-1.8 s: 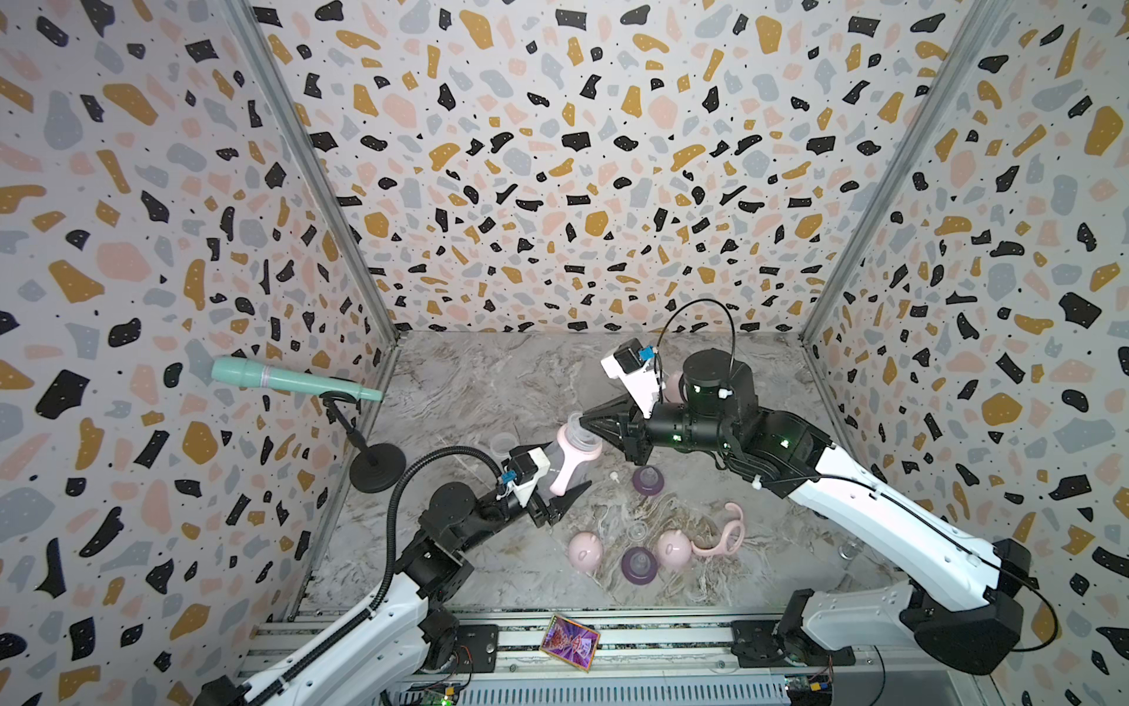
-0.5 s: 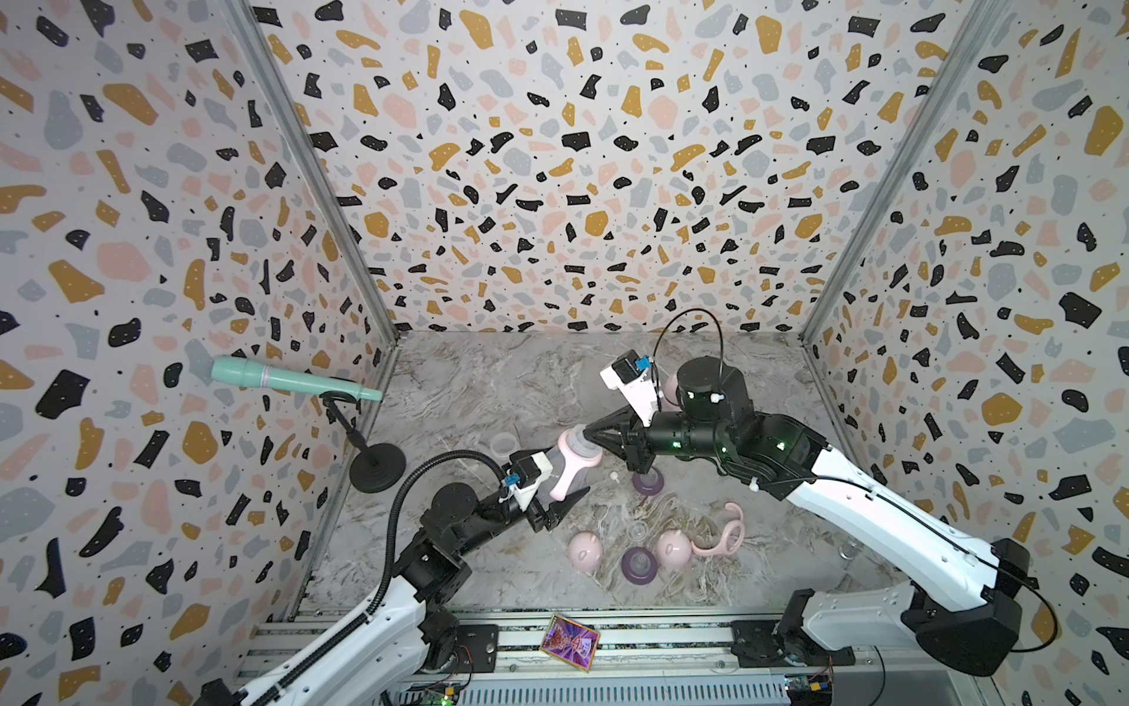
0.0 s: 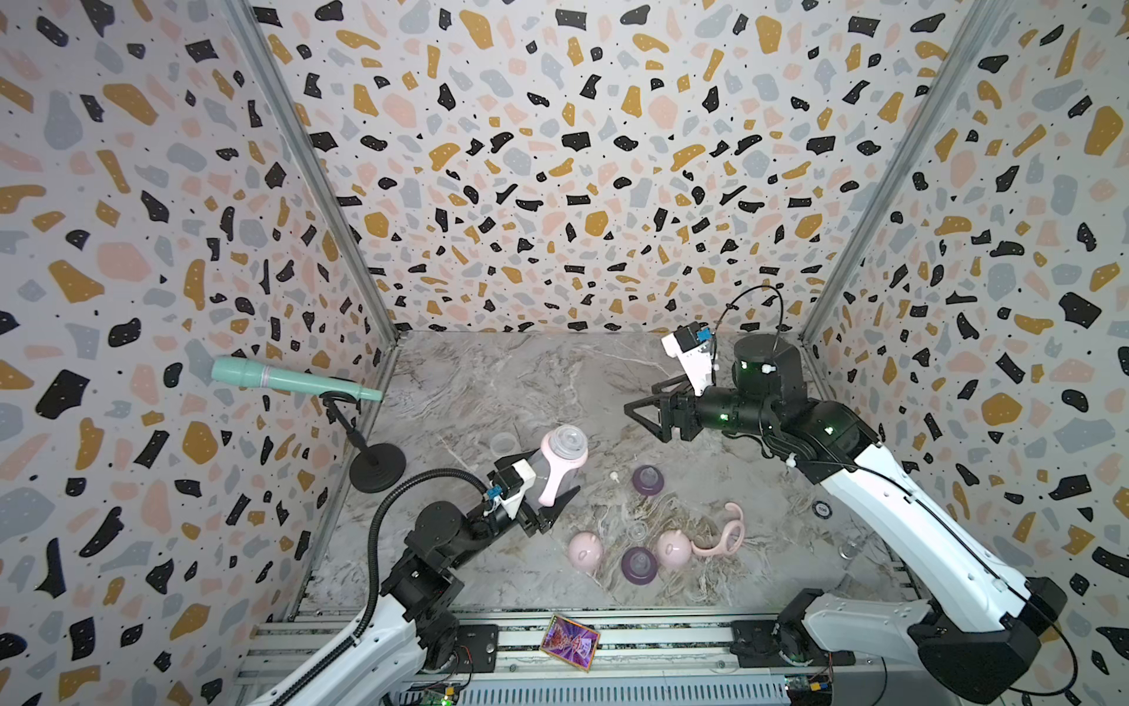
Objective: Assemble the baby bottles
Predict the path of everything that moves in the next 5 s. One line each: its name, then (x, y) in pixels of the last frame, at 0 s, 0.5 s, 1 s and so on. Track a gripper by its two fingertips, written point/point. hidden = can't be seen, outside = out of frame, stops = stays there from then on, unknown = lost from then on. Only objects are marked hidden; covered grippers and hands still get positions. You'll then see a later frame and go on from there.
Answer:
clear baby bottle with pink handles: (558, 466) (536, 457) (535, 457) (535, 457) (534, 457) (542, 458) (575, 463) (591, 474) (592, 479) (590, 483) (587, 496)
purple collar with clear nipple: (647, 480) (647, 480) (647, 480) (647, 480) (647, 480) (647, 468) (644, 429) (625, 447) (620, 457) (619, 467) (619, 478)
robot's left gripper: (549, 451)/(575, 485) (527, 446)/(557, 475) (524, 446)/(555, 475) (524, 447)/(555, 475) (525, 447)/(555, 476) (526, 447)/(556, 476) (569, 448)/(589, 487) (587, 459)/(598, 503) (587, 461)/(597, 506) (587, 468)/(596, 513) (588, 485)/(593, 530)
robot's right gripper: (624, 409)/(650, 391) (632, 482)/(669, 467) (636, 491)/(668, 477) (633, 483)/(664, 470) (635, 490)/(665, 473) (638, 486)/(661, 473) (640, 415)/(662, 399) (619, 465)/(627, 437) (621, 472)/(629, 444) (615, 488)/(623, 458) (615, 501)/(618, 468)

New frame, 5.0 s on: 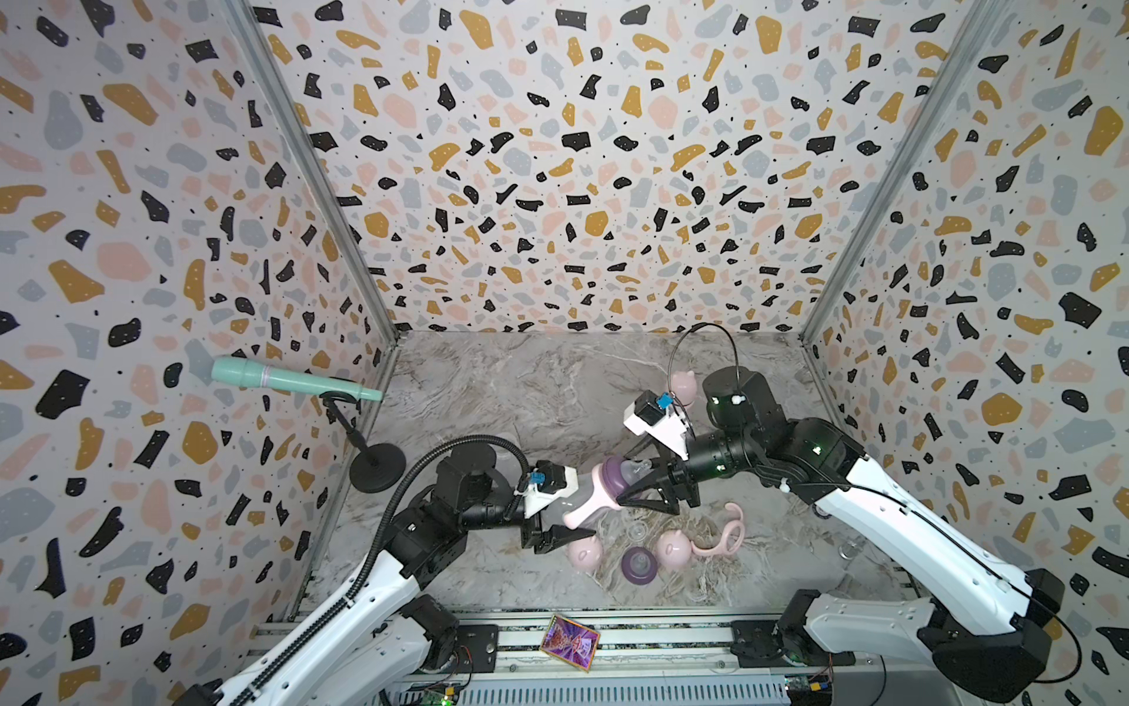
clear baby bottle with pink handles: (587, 496) (584, 499) (583, 496) (576, 491) (559, 475) (553, 460) (577, 466) (584, 480) (584, 481) (579, 476) (567, 462)
purple collar with clear nipple: (619, 478) (618, 480) (614, 474) (606, 469) (587, 454) (583, 437) (610, 447) (621, 461) (620, 463) (614, 458) (602, 443)
robot's left gripper: (588, 485)/(593, 530) (594, 489)/(593, 537) (593, 484)/(595, 531) (583, 484)/(590, 529) (549, 457)/(567, 497) (536, 432)/(559, 468) (581, 446)/(594, 491) (595, 461)/(601, 507) (595, 461)/(601, 508) (594, 462)/(601, 508) (563, 440)/(582, 482)
robot's right gripper: (616, 501)/(618, 468) (614, 507)/(609, 468) (608, 502)/(605, 461) (601, 498)/(601, 458) (580, 479)/(586, 451) (567, 442)/(585, 436) (609, 451)/(628, 417) (605, 487)/(625, 442) (616, 485)/(635, 442) (616, 480)/(629, 448) (601, 461)/(614, 440)

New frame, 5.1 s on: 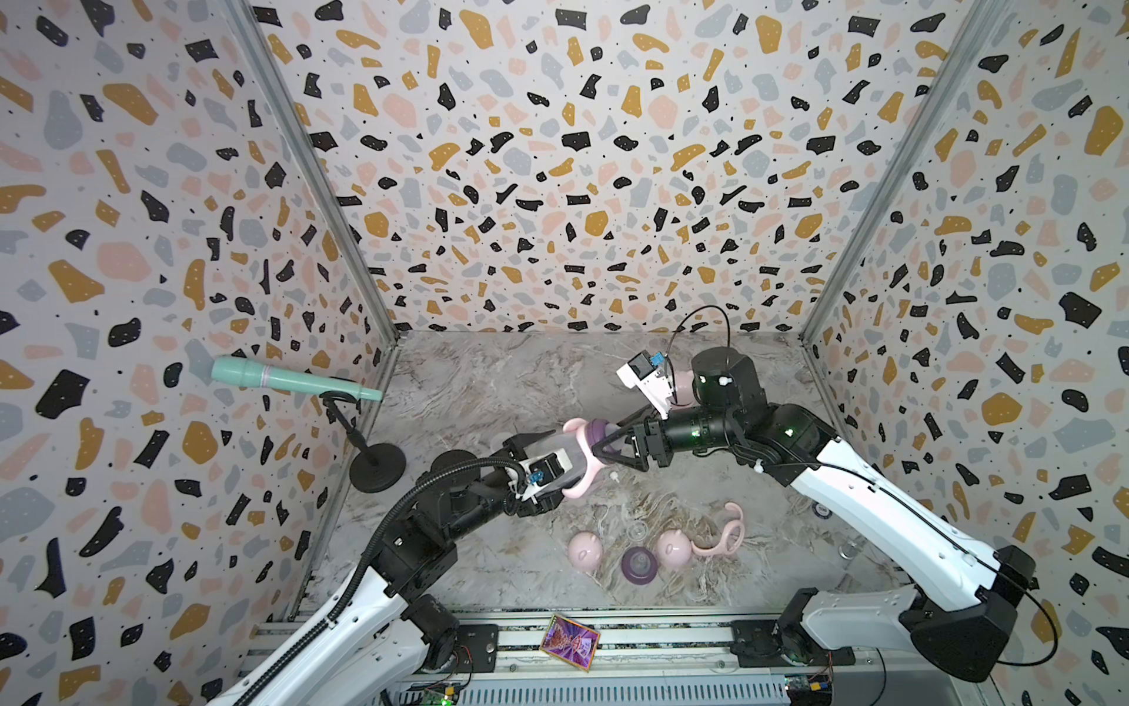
clear baby bottle with pink handles: (564, 459) (559, 436) (577, 447) (582, 458) (591, 482) (591, 489) (571, 467) (583, 469) (591, 488) (596, 507) (596, 506)
purple collar with clear nipple: (600, 439) (598, 417) (614, 432) (620, 441) (637, 468) (639, 477) (609, 447) (623, 457) (634, 482) (642, 504) (642, 502)
robot's left gripper: (554, 432)/(575, 472) (547, 409)/(571, 446) (567, 423)/(585, 465) (577, 434)/(592, 477) (596, 463)/(599, 511) (598, 475)/(597, 523) (551, 427)/(572, 468) (569, 434)/(584, 476) (601, 478)/(598, 527) (602, 487)/(596, 536) (603, 488)/(597, 536)
robot's right gripper: (593, 452)/(606, 438) (590, 421)/(606, 416) (604, 441)/(620, 430) (611, 448)/(626, 432) (631, 486)/(635, 448) (636, 499)/(634, 455) (587, 439)/(598, 426) (627, 422)/(642, 389) (645, 516)/(646, 448) (636, 527)/(636, 462) (636, 525)/(637, 468)

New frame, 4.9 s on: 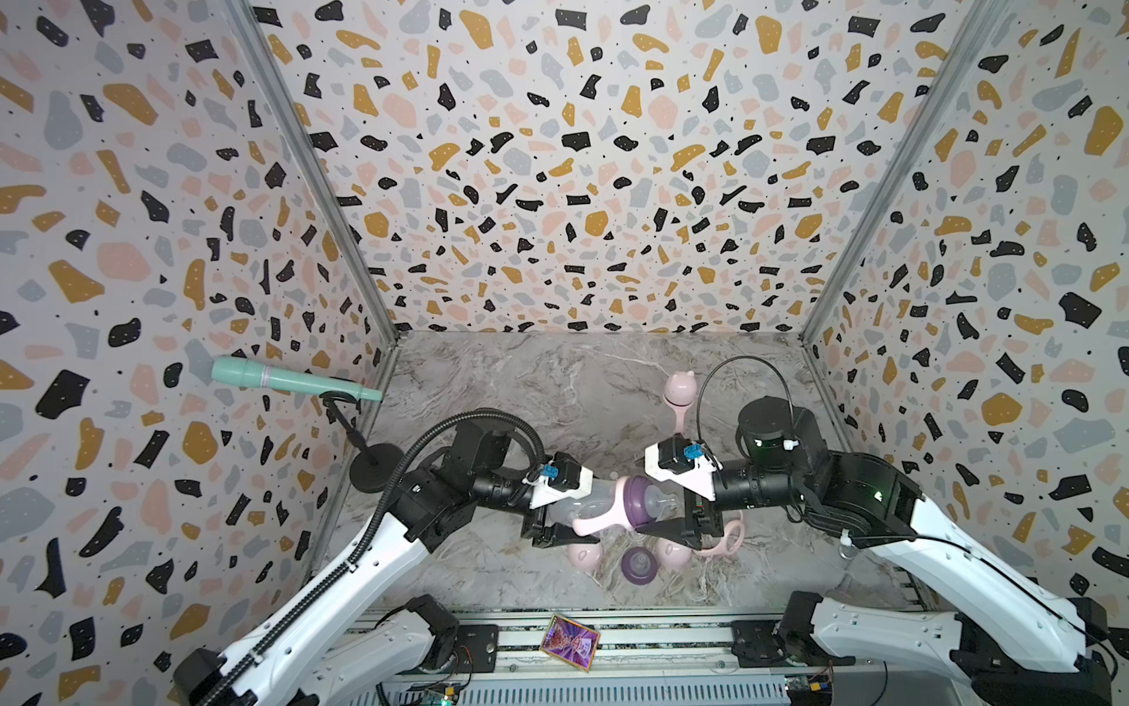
clear baby bottle with pink handles: (596, 507) (595, 503) (573, 471) (547, 439) (575, 459) (599, 478) (603, 479) (610, 457) (614, 413) stops
purple collar with clear nipple: (642, 503) (640, 498) (612, 454) (579, 418) (612, 446) (639, 470) (644, 471) (647, 444) (642, 399) (622, 399) (621, 401)
robot's left gripper: (603, 488)/(597, 537) (600, 486)/(596, 534) (571, 445)/(584, 490) (527, 410)/(551, 445) (561, 427)/(579, 469) (614, 464)/(610, 513) (620, 470)/(612, 518) (602, 439)/(610, 502) (525, 416)/(566, 457) (498, 421)/(545, 455) (499, 431)/(545, 464)
robot's right gripper: (636, 526)/(637, 466) (632, 521)/(633, 474) (603, 471)/(608, 440) (579, 429)/(580, 429) (618, 446)/(633, 397) (631, 503)/(627, 436) (634, 499)/(629, 450) (635, 471)/(636, 427) (625, 413)/(643, 385) (609, 408)/(630, 390) (605, 419)/(625, 403)

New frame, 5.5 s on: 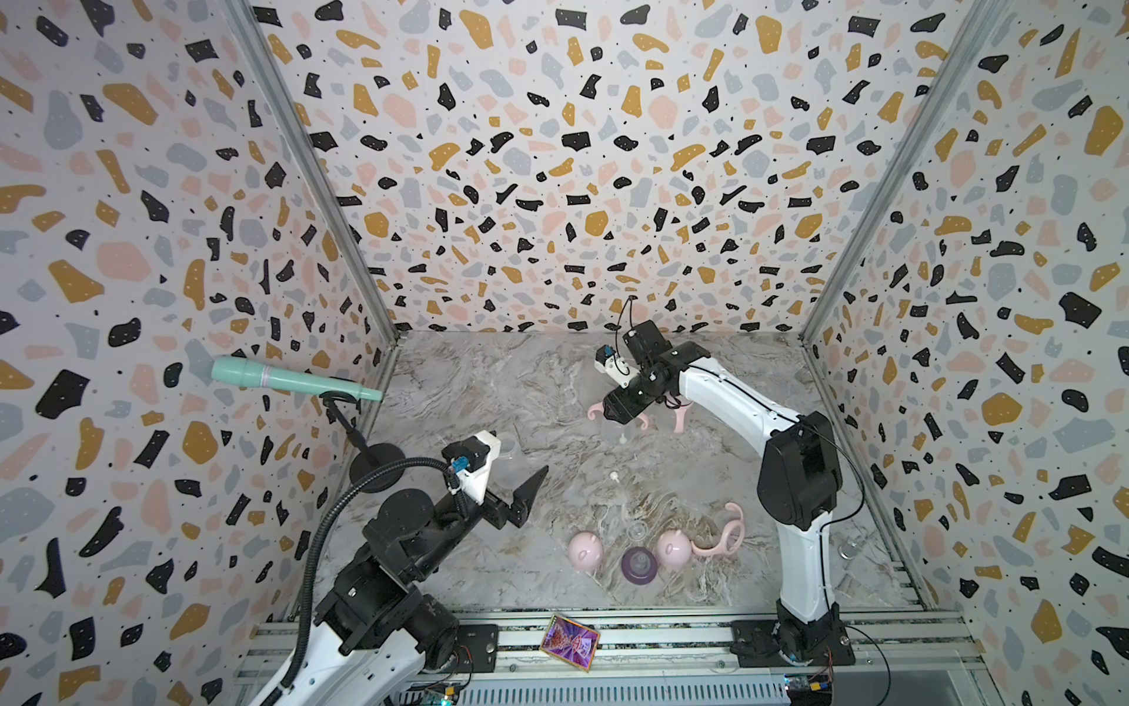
robot's left gripper: (501, 434)/(546, 466) (504, 435)/(548, 468) (507, 436)/(551, 467) (495, 431)/(543, 454) stops
robot's right gripper: (606, 416)/(625, 399) (605, 415)/(626, 397) (606, 403)/(632, 380) (638, 467)/(664, 443) (664, 558)/(693, 538) (659, 556)/(687, 539) (657, 529)/(682, 515) (638, 405)/(663, 392) (616, 382)/(638, 369) (613, 390)/(634, 377) (611, 396)/(631, 383)

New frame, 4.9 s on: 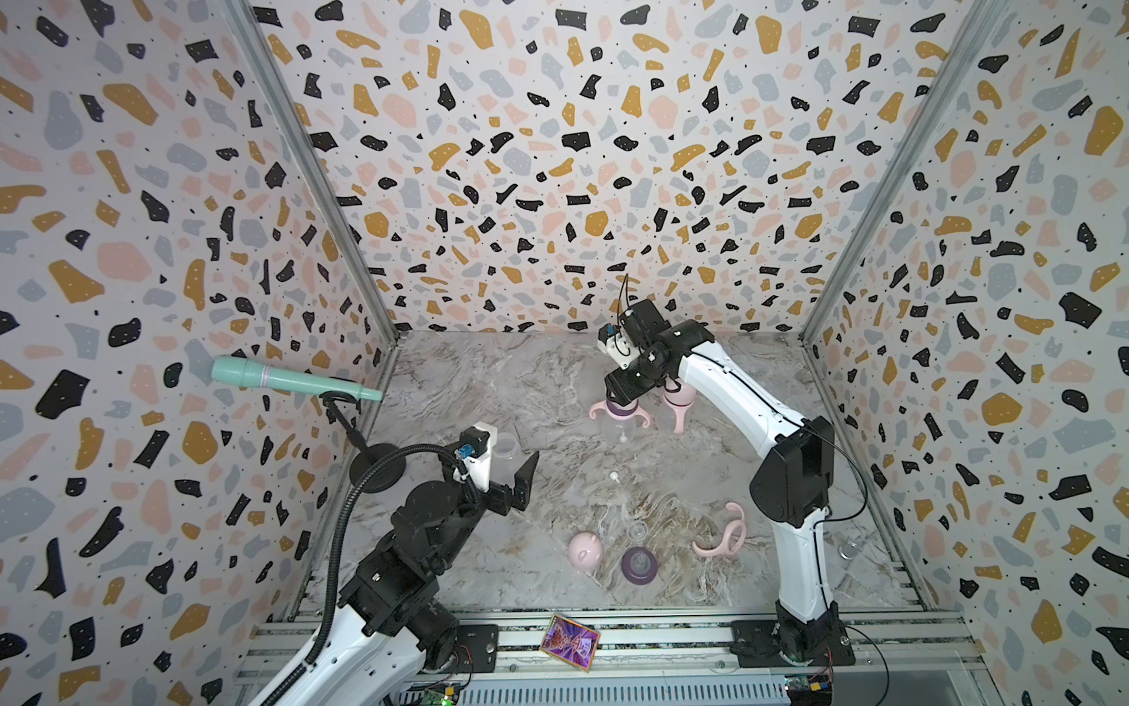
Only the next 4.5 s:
robot's left gripper: (488, 434)/(537, 453) (490, 434)/(539, 454) (490, 434)/(539, 454) (493, 437)/(541, 457) (495, 438)/(542, 458) (497, 438)/(544, 459) (504, 437)/(550, 459) (528, 395)/(572, 408) (570, 369)/(599, 372) (582, 370)/(608, 372)
robot's right gripper: (611, 396)/(631, 382) (611, 398)/(632, 384) (611, 397)/(631, 384) (611, 385)/(632, 372) (608, 391)/(630, 376) (606, 395)/(629, 379) (603, 395)/(630, 378) (622, 369)/(644, 355) (618, 357)/(631, 348) (609, 365)/(618, 359)

